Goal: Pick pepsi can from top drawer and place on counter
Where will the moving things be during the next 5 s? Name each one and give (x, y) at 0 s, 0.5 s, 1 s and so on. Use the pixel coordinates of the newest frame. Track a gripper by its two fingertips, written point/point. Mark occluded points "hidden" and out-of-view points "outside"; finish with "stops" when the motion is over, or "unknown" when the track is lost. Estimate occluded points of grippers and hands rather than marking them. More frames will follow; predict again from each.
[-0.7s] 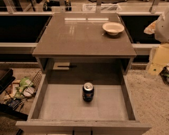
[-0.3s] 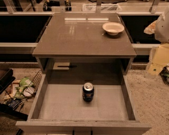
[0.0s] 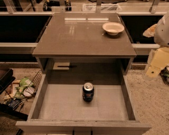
blue Pepsi can: (88, 92) (88, 92) (88, 92) (88, 92) (88, 92) (88, 92) (88, 92) (88, 92) (87, 91) (86, 86) (83, 70)
robot gripper with yellow fingers: (147, 79)/(143, 34) (134, 84)/(132, 44) (120, 88)/(124, 52) (114, 92)/(119, 58) (111, 94)/(117, 59) (101, 96)/(106, 65) (93, 98)/(98, 70) (87, 99)/(92, 75) (83, 96)/(88, 79) (81, 89)/(84, 77) (77, 74)/(81, 60)

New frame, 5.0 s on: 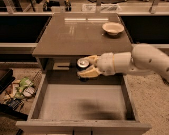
blue Pepsi can: (83, 70) (72, 40) (59, 27) (51, 27) (54, 36) stops
robot gripper with yellow fingers: (77, 74)/(81, 60) (65, 43)/(72, 29) (52, 28)/(59, 16) (44, 26)/(51, 17) (47, 35)/(53, 27) (46, 36)/(52, 27) (46, 36)/(53, 27) (44, 40)/(54, 27) (41, 36)/(53, 21) (40, 30)/(52, 16) outside

